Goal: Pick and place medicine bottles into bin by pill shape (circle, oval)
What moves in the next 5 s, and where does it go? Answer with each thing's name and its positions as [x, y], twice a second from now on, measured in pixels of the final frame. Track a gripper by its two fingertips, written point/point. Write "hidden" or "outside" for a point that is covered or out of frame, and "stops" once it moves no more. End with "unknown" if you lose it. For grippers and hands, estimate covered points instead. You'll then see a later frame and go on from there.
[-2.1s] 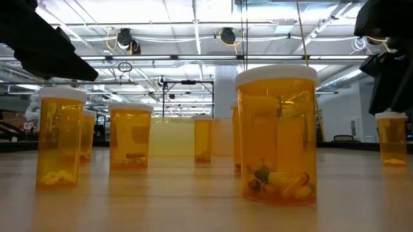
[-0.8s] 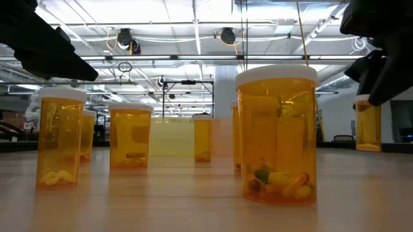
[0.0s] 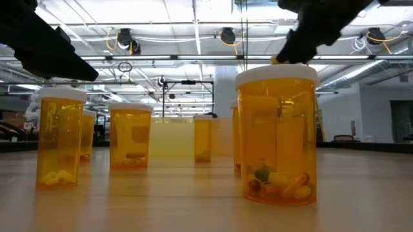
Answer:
robot's left gripper: [97, 77]/[73, 54] [97, 77]/[73, 54] [97, 77]/[73, 54] [97, 78]/[73, 55] [97, 78]/[73, 56] [97, 78]/[73, 56] [72, 64]/[23, 32] [33, 118]/outside [65, 178]/[13, 192] [79, 176]/[31, 191] [90, 174]/[45, 190]
robot's right gripper: [277, 61]/[274, 67] [259, 86]/[260, 87] [269, 110]/[271, 111] [266, 127]/[268, 127] [266, 129]/[269, 128] [270, 98]/[273, 101] [287, 52]/[284, 61] [290, 20]/[284, 35] [288, 6]/[281, 23] [286, 2]/[279, 19] [286, 2]/[279, 19]

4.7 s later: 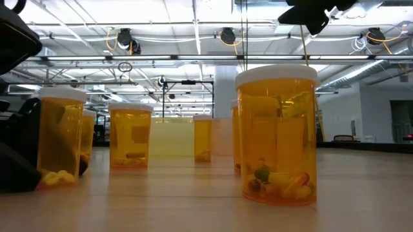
slim amber pill bottle with white cap: [61, 138] [61, 138] [66, 138] [66, 138] [71, 138] [89, 81] [100, 51] [101, 58] [103, 66] stops
robot's left gripper: [88, 175]/[42, 191] [89, 171]/[46, 186] [91, 178]/[62, 187] [91, 178]/[62, 187] [87, 179]/[68, 185] [103, 136]/[86, 133] [121, 88]/[107, 79] [118, 97]/[105, 89] [118, 103]/[106, 97] stops
robot's right gripper: [286, 2]/[279, 19] [286, 3]/[279, 19] [285, 4]/[278, 20] [285, 4]/[278, 20] [285, 4]/[278, 20] [254, 4]/[252, 20] outside outside/[128, 10] outside/[117, 34] [79, 10]/[99, 45] [85, 22]/[98, 44]

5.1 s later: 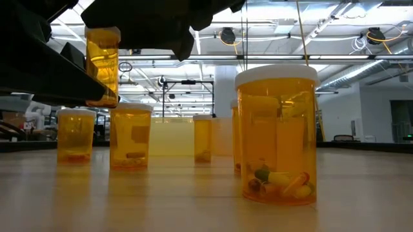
slim amber pill bottle with white cap: [102, 65] [102, 66] [118, 31] [162, 19] [211, 45] [231, 89] hidden hidden hidden hidden hidden
robot's left gripper: [118, 104]/[105, 97] [117, 104]/[104, 97] [115, 117]/[90, 104] [97, 128]/[63, 116] [84, 126]/[41, 111] [86, 125]/[45, 110] [94, 124]/[59, 109] [96, 118]/[61, 99] [96, 117]/[61, 98] [94, 117]/[57, 98] [93, 118]/[56, 98]
robot's right gripper: [87, 25]/[98, 44] [89, 28]/[99, 45] outside/[101, 13] outside [207, 21]/[209, 27] [226, 83]/[228, 85] [228, 106]/[230, 107] [228, 126]/[231, 127] [230, 128]/[233, 129] [235, 123]/[239, 125] [239, 81]/[241, 88]

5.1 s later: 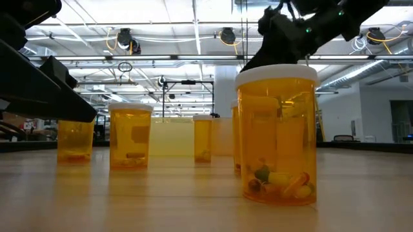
slim amber pill bottle with white cap: [203, 139] [203, 139] [203, 139] [203, 139] [203, 139] [203, 138] [202, 138] [205, 101] [233, 79] hidden hidden
robot's left gripper: [94, 118]/[56, 98] [96, 116]/[59, 98] [100, 110]/[63, 96] [95, 106]/[53, 88] [94, 105]/[53, 87] [94, 105]/[53, 87] [94, 105]/[53, 87] [94, 105]/[53, 88] [95, 105]/[54, 87] stops
robot's right gripper: [240, 75]/[242, 82] [228, 54]/[228, 65] [201, 93]/[201, 99] [197, 110]/[195, 114] [201, 119]/[198, 123] [201, 120]/[199, 122] [200, 120]/[199, 122] [204, 85]/[202, 89] [230, 57]/[229, 62] [252, 75]/[252, 76] [260, 103]/[260, 103]

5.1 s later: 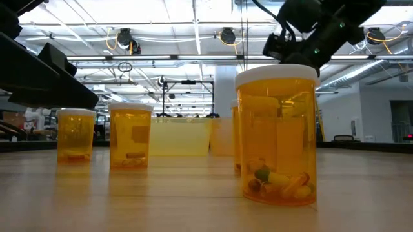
robot's left gripper: [96, 103]/[55, 84] [99, 104]/[61, 85] [99, 104]/[61, 85] [100, 87]/[62, 60] [90, 14]/outside [79, 51]/[55, 34] [93, 92]/[69, 84] [91, 99]/[69, 92] [91, 113]/[67, 110] [89, 125]/[64, 124] [94, 123]/[75, 123]
robot's right gripper: [261, 107]/[261, 107] [270, 123]/[270, 123] [271, 123]/[270, 124] [271, 92]/[269, 96] [290, 47]/[283, 58] [278, 40]/[273, 50] [278, 37]/[272, 48] [277, 39]/[272, 49] [273, 39]/[269, 48] stops

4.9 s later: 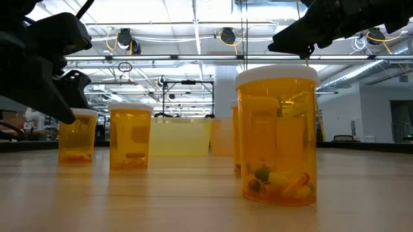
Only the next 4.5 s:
wide amber pill bottle with white cap: [77, 136] [84, 131] [107, 113] [156, 78] [177, 71] [172, 107] hidden hidden hidden hidden
robot's left gripper: [93, 124]/[74, 124] [94, 122]/[78, 122] [120, 101]/[107, 100] [168, 64]/[165, 61] [179, 66]/[181, 64] [173, 101]/[177, 100] [161, 118]/[167, 119] [158, 124]/[164, 125] [158, 125]/[164, 126] [158, 122]/[167, 123]
robot's right gripper: [272, 39]/[268, 48] [272, 39]/[268, 48] [272, 39]/[268, 48] [277, 54]/[273, 62] [283, 63]/[279, 72] stops

